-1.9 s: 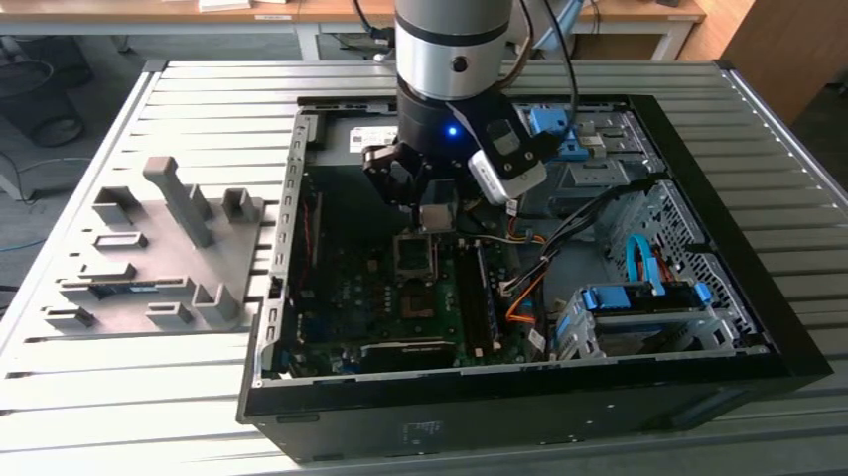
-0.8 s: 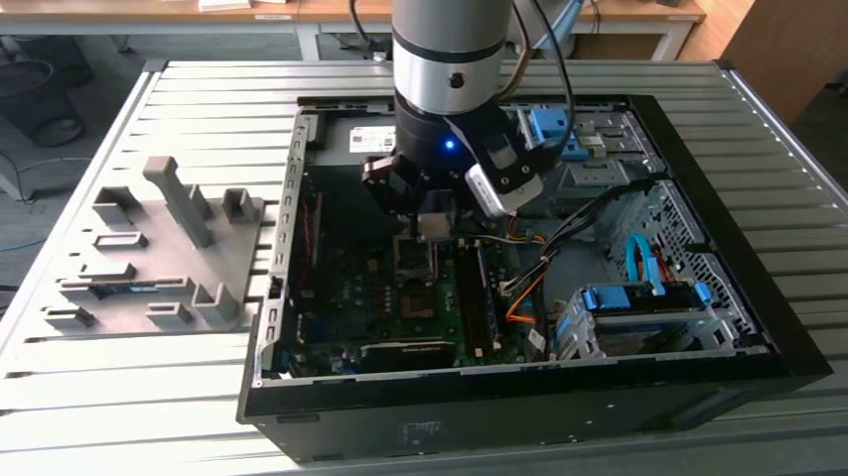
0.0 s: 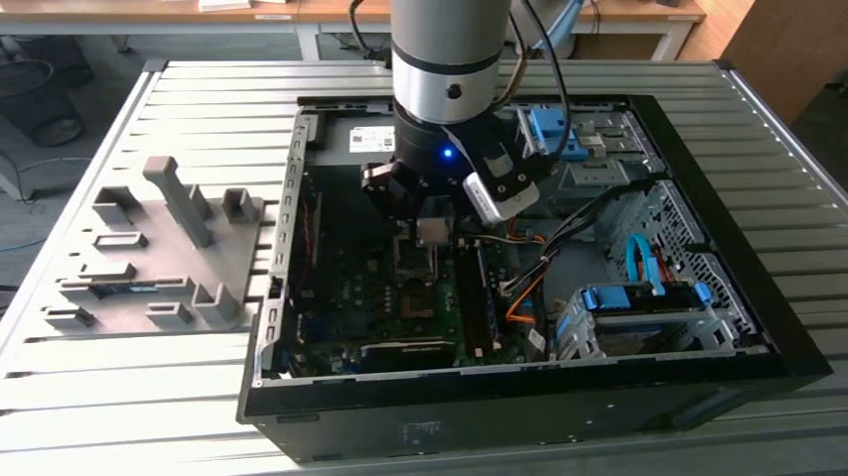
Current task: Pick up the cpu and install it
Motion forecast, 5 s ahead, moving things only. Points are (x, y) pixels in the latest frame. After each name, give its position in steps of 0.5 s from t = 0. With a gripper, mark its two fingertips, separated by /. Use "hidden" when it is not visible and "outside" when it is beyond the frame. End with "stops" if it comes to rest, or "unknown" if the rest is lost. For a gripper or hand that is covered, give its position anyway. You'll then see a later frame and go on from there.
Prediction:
square silver CPU: (432, 231) (431, 237) (430, 240) (427, 246) (423, 253) (422, 260) (421, 267) (420, 274) (419, 281) (418, 286) (418, 290)
gripper: (452, 234)/(418, 237) (451, 238)/(418, 241) (450, 243)/(417, 246) (448, 249)/(416, 252) (442, 255)/(410, 258) (439, 261)/(407, 264) (440, 266)/(408, 268) (440, 275)/(408, 277) (439, 285)/(407, 286) (439, 293)/(407, 294) (439, 299)/(407, 301)

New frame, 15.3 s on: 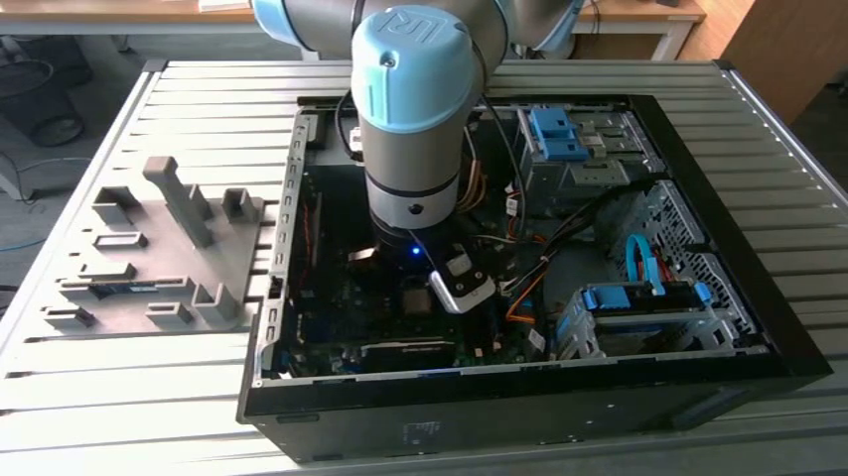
gripper: (436, 301)/(399, 304) (436, 301)/(399, 304) (437, 300)/(400, 304) (438, 298)/(401, 301) (440, 296)/(403, 299) (435, 294)/(412, 296) (431, 292)/(422, 293) (434, 291)/(434, 291) (442, 290)/(442, 290) (444, 282)/(443, 282) (444, 271)/(444, 271)

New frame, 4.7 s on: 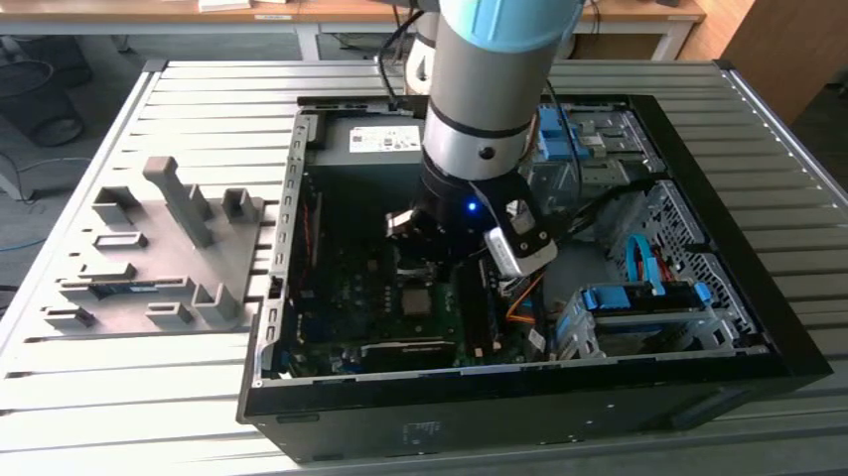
gripper: (444, 277)/(444, 277) (445, 267)/(445, 267) (446, 256)/(446, 256) (446, 254)/(446, 254) (446, 254)/(446, 254) (446, 254)/(446, 254) (452, 254)/(451, 254) (461, 254)/(461, 254) (462, 254)/(462, 254) (460, 242)/(460, 242) (459, 235)/(459, 235)

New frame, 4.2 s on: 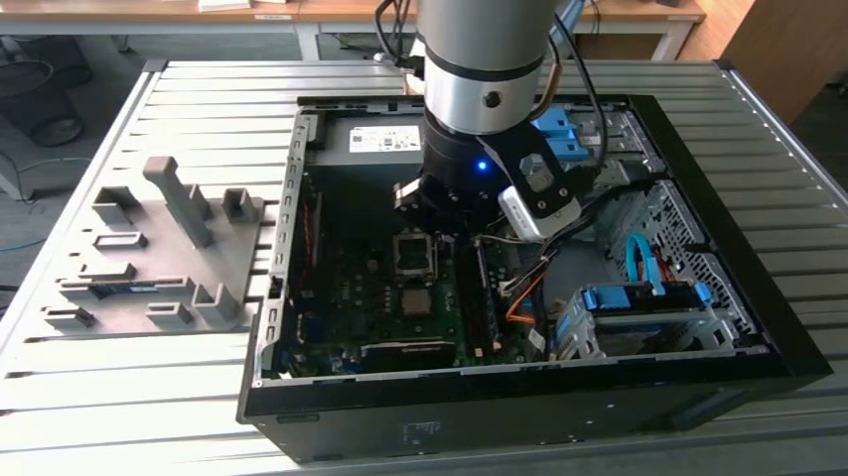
gripper: (461, 250)/(461, 250) (459, 237)/(459, 237) (459, 235)/(459, 235) (458, 235)/(457, 235) (455, 235)/(455, 235) (454, 235)/(454, 235) (452, 235)/(452, 235) stops

